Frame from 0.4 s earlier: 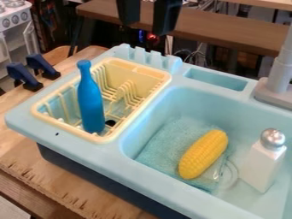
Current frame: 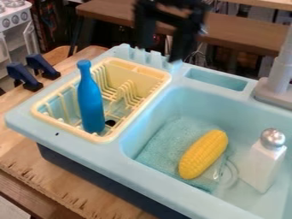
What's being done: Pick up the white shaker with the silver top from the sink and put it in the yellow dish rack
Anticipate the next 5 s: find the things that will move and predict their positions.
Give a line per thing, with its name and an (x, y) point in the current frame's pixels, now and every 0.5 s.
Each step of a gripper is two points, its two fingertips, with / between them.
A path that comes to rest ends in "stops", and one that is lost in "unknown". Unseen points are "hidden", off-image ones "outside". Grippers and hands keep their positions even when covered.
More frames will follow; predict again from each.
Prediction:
white shaker with silver top: (263, 162) (263, 162) (263, 162) (263, 162) (263, 162) (267, 158) (271, 149) (214, 70) (161, 46) (127, 57) (110, 83)
black robot gripper: (143, 47)/(177, 60) (175, 72)/(212, 88) (208, 97)/(247, 115) (240, 122)/(281, 143) (247, 134)/(287, 156) (256, 138)/(287, 154) (260, 123)/(288, 139) (195, 47)/(224, 57) (142, 24)/(167, 32) (109, 38)/(133, 45) (94, 66)/(116, 73)

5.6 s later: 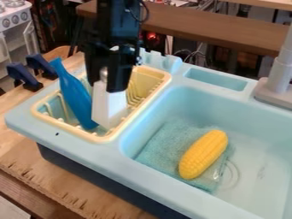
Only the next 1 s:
white shaker with silver top: (109, 100) (114, 99) (111, 109)
black robot gripper: (96, 84)/(116, 91) (104, 83)/(124, 91) (102, 88)/(125, 97)

